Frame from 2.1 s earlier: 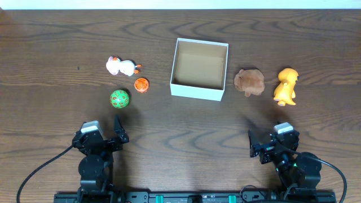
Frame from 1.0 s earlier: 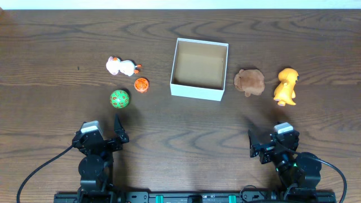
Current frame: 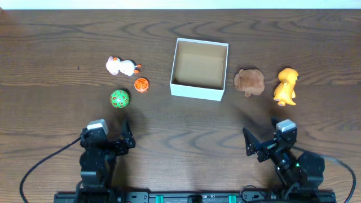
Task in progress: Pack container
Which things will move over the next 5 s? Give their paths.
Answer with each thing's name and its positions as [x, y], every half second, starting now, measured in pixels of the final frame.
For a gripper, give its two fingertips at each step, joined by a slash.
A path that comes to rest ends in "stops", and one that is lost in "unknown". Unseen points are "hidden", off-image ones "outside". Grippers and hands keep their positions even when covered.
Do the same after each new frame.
brown plush animal: [249, 82] [249, 82] [249, 82] [248, 83] [245, 70] [241, 50] [207, 41] [192, 60] [196, 66] [197, 68] [197, 68]
robot's left gripper: [99, 127]/[126, 121] [93, 109]/[123, 101] [90, 99]/[120, 91] [88, 101]/[117, 93] stops
robot's right gripper: [245, 128]/[270, 119] [259, 100]/[288, 98] [251, 72]/[277, 72] [241, 77]/[265, 79] [248, 80]/[250, 80] [239, 43]/[241, 43] [192, 47]/[195, 46] [179, 57]/[199, 55] [187, 54]/[210, 51] [272, 53]/[300, 63] [274, 78]/[299, 92]

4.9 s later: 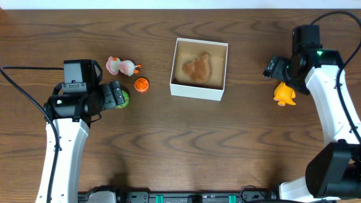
white cardboard box: [200, 69] [200, 69] [200, 69] [200, 69] [200, 69] [202, 70] [213, 70] [221, 70] stops
brown plush animal: [197, 68] [197, 68] [197, 68] [197, 68] [197, 68] [199, 68] [208, 65] [213, 63] [211, 66] [208, 68] [208, 68]
yellow rubber animal toy: [287, 87] [285, 87] [285, 87] [263, 65] [218, 56] [213, 65] [224, 66] [230, 65] [230, 69] stops
robot's left gripper: [88, 102]/[117, 93] [88, 102]/[117, 93] [88, 102]/[117, 93] [88, 102]/[117, 93] [88, 102]/[117, 93] [88, 102]/[117, 93] [88, 102]/[117, 93] [88, 102]/[117, 93] [88, 102]/[117, 93] [88, 102]/[117, 93] [88, 95]/[116, 85]
robot's right gripper: [270, 74]/[296, 86] [278, 86]/[297, 99] [280, 94]/[287, 99] [269, 79]/[269, 79] [217, 62]/[217, 62] [216, 76]/[216, 76] [227, 74]/[227, 75] [232, 73]/[234, 73] [226, 77]/[245, 76] [225, 54]/[250, 52] [276, 57]/[306, 65]

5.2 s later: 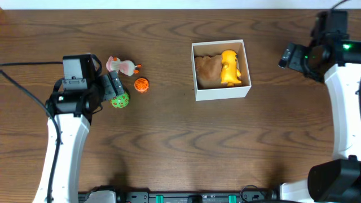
white and pink duck toy: [122, 67] [122, 67] [122, 67] [120, 68] hidden hidden hidden hidden [209, 85] stops
robot's left gripper: [89, 91]/[117, 81] [101, 66]/[127, 61] [117, 62]/[138, 65] [124, 67]/[130, 68] [127, 50]/[132, 51] [205, 70]/[210, 73] [207, 80]/[214, 83] [197, 73]/[215, 80] [191, 73]/[212, 82] [126, 73]/[156, 77] [100, 97]/[126, 94]
robot's right gripper: [286, 61]/[315, 74] [289, 65]/[317, 79] [288, 68]/[316, 82] [288, 69]/[316, 84] stops

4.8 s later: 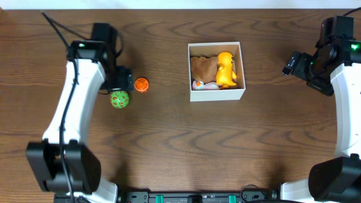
robot's left gripper: [97, 91]/[125, 89] [108, 101]/[131, 99] [115, 104]/[126, 103] [142, 68]/[154, 69] [213, 72]/[223, 76] [225, 80]/[234, 84] [219, 75]/[243, 86] [224, 73]/[228, 75] [224, 81]/[227, 82] [231, 84]/[233, 85] [217, 70]/[236, 79]
robot's right gripper: [288, 72]/[316, 86] [288, 70]/[316, 85] [288, 70]/[316, 85] [288, 70]/[316, 84] [294, 69]/[324, 84] [308, 70]/[338, 87] [307, 70]/[336, 87] stops

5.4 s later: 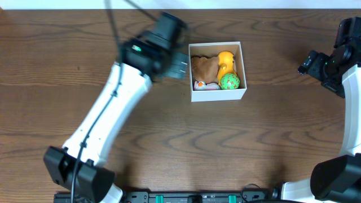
small orange slice toy: hidden [142, 85] [142, 85] [142, 85] [140, 85] [139, 85] hidden hidden [212, 83] hidden hidden
robot's left gripper: [149, 61]/[172, 65] [131, 84]/[151, 82] [131, 85]/[150, 84] [132, 85]/[149, 84] [135, 86]/[148, 86] [133, 83]/[146, 83] [191, 58]/[205, 62] [202, 76]/[219, 83] [211, 70]/[221, 74] [228, 75]/[228, 75] [227, 83]/[228, 84]

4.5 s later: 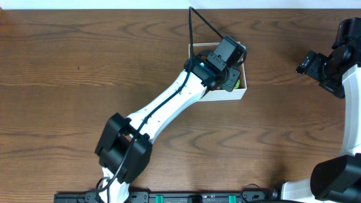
robot's left gripper: [228, 75]/[228, 75] [227, 83]/[228, 84] [219, 77]/[233, 84] [159, 64]/[184, 71] [44, 93]/[84, 81] [32, 107]/[74, 91] stops
robot's right gripper: [302, 71]/[330, 88] [302, 71]/[330, 88] [302, 71]/[330, 88] [297, 67]/[326, 79] [279, 58]/[310, 59] [291, 65]/[332, 60] [290, 70]/[329, 66] [282, 74]/[321, 67] [256, 125]/[285, 119] [252, 129]/[281, 123] [252, 129]/[281, 123]

